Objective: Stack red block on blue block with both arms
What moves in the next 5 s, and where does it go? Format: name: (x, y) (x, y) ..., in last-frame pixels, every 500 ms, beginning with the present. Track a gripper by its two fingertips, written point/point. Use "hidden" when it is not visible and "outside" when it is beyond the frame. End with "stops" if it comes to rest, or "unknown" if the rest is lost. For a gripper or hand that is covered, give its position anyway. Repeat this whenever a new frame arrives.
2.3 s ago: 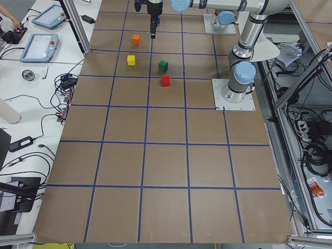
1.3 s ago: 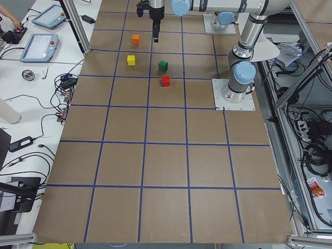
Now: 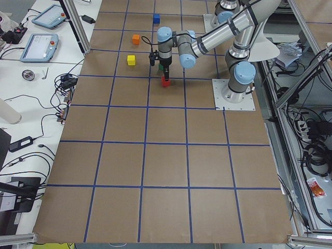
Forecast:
red block: (165, 81) (164, 80) (161, 77) (157, 65) (153, 54) (151, 48) stops
right gripper: (167, 81)/(166, 76) (164, 82)/(164, 77) (161, 79)/(161, 75) (156, 68)/(157, 64) (152, 57)/(153, 53) (148, 50)/(150, 46) (145, 48)/(146, 43) (144, 45)/(144, 41) (149, 43)/(149, 39) (153, 40)/(153, 36) (155, 39)/(155, 35)
left gripper: outside outside outside outside outside outside outside outside outside (154, 22)/(155, 18) (153, 30)/(154, 26)

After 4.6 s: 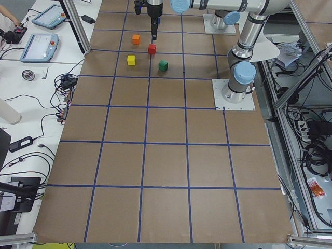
red block: (152, 49) (152, 49) (152, 49) (152, 49) (152, 49) (153, 40) (155, 30) (156, 22) hidden hidden hidden
left gripper: (154, 22)/(155, 18) (152, 32)/(153, 28) (151, 41)/(152, 37) (150, 47)/(152, 43) (150, 50)/(152, 47) (152, 41)/(153, 38) (154, 32)/(155, 29) (155, 23)/(156, 20) (156, 16)/(156, 13) (156, 12)/(156, 9) (156, 13)/(156, 10)

